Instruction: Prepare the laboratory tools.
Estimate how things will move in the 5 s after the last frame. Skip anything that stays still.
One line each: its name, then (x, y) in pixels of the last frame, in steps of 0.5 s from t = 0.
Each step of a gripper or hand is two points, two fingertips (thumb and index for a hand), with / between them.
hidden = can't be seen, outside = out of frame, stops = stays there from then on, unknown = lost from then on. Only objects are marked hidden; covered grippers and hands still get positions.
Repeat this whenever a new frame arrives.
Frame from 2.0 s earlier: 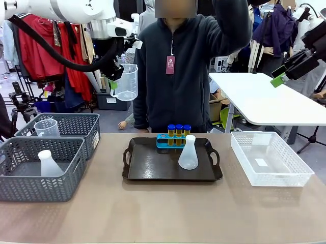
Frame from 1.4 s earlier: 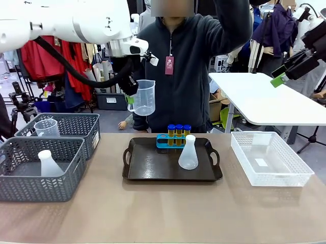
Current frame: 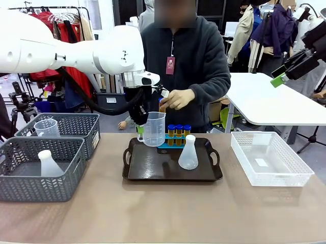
clear plastic measuring cup with handle: (152, 129) (149, 125) (141, 120) (136, 118) (139, 121) (150, 133) (157, 142) (161, 148) (161, 150) stops
blue-capped test tube with amber liquid: (162, 110) (165, 125) (164, 131) (163, 135) stops
hand on the right: (165, 102)/(160, 102) (167, 116)/(162, 117) (174, 115)/(176, 117) (189, 118)/(193, 121) (209, 127)/(212, 130) outside outside outside outside outside outside
robot's left gripper: (142, 134)/(140, 132) (138, 129)/(136, 128) (128, 124)/(126, 123) (126, 123)/(124, 122) (128, 126)/(127, 124) (139, 138)/(138, 136) (147, 148)/(146, 147) (151, 154)/(150, 152) (150, 156)/(149, 154) (150, 156)/(146, 149) (150, 153)/(143, 141)

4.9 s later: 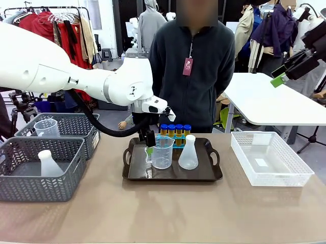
robot's left gripper: (150, 153)/(144, 142) (148, 150)/(141, 139) (147, 151)/(140, 139) (147, 150)/(140, 138) (148, 142)/(140, 131) (144, 120)/(134, 111) (141, 100)/(131, 94) (135, 85)/(126, 79) (126, 77)/(118, 72) (120, 73)/(112, 69) (117, 72)/(108, 67)

